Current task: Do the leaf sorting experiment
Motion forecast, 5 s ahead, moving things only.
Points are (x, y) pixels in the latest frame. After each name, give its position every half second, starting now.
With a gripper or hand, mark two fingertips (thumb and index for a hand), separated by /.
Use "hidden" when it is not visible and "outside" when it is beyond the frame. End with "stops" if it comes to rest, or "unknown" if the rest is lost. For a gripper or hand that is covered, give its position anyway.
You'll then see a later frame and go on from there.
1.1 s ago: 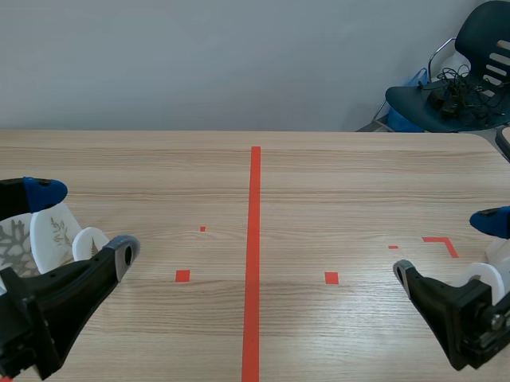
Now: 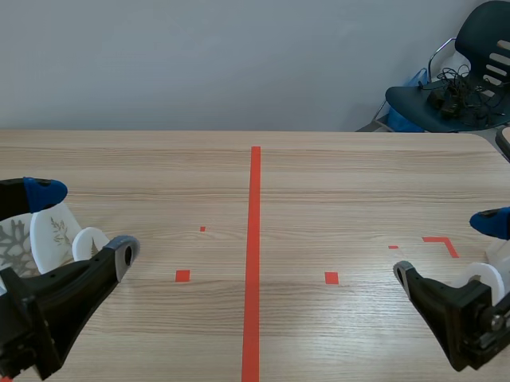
white stand with thin flower stem print: hidden (214, 272) (230, 276) (239, 279) (239, 279) (239, 279) (240, 280) (241, 289) (237, 268) (165, 257) (122, 260)
human hand: outside (171, 264)/(257, 279) (146, 309)/(243, 310) (131, 336)/(235, 328) outside outside outside outside outside outside outside
robot's left gripper: (68, 195)/(131, 238) (68, 195)/(131, 238) (68, 195)/(131, 238) (87, 224)/(144, 275) (136, 276)/(184, 322) (205, 279)/(250, 325) (229, 281)/(276, 328) (244, 292)/(251, 298) (250, 284)/(251, 285) (166, 262)/(166, 262) (132, 249)/(133, 249)

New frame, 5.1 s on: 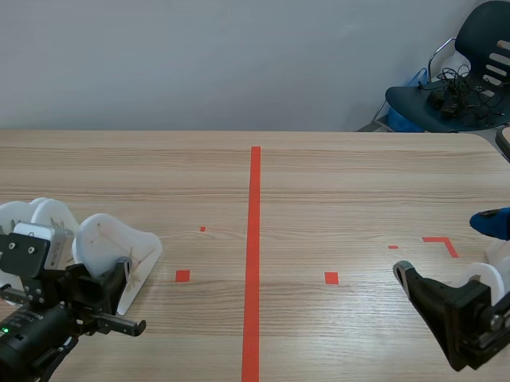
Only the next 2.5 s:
white stand with thin flower stem print: (116, 261) (80, 248) (83, 245) (84, 248) (79, 249) (79, 249)
white stand with fern leaf print: (96, 262) hidden hidden (59, 251) hidden (59, 251)
white stand with leafy sprig print: (59, 250) (23, 244) stops
white stand with grey branching leaf print: (19, 255) hidden hidden hidden hidden (0, 267)
robot's left gripper: (125, 260)/(126, 261) (85, 241)/(86, 241) (77, 249)/(96, 249) (57, 185)/(83, 187) (41, 118)/(118, 145) (75, 219)/(141, 251)

